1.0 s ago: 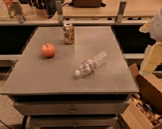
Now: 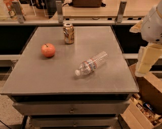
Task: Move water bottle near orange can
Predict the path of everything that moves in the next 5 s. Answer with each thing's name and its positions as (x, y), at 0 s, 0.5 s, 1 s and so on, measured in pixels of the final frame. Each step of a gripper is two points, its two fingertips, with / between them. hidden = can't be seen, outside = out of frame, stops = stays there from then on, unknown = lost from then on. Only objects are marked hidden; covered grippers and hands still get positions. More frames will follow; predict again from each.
clear plastic water bottle: (92, 64) (92, 64) (92, 64) (92, 64) (92, 64) (93, 65) (92, 66) (92, 66) (91, 66) (91, 62) (89, 52)
robot gripper: (139, 75)/(130, 31) (130, 78)/(113, 38) (121, 81)/(101, 46) (112, 80)/(95, 49) (106, 79)/(90, 50) (98, 76)/(89, 55) (95, 73)/(89, 58) (94, 73)/(89, 58) (93, 72)/(88, 58) (93, 69)/(88, 54) (90, 58)/(87, 44)

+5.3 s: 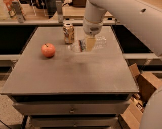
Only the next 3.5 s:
clear plastic water bottle: (88, 45) (87, 42) (88, 40) (88, 40) (86, 40) (86, 40) (85, 39) (85, 41)
robot gripper: (88, 51)/(86, 38) (88, 48)/(86, 36) (88, 47)/(86, 35) (88, 46)/(87, 35) (87, 45)/(86, 35) (86, 45)/(85, 35) (85, 44)/(84, 34) (86, 51)/(84, 31)

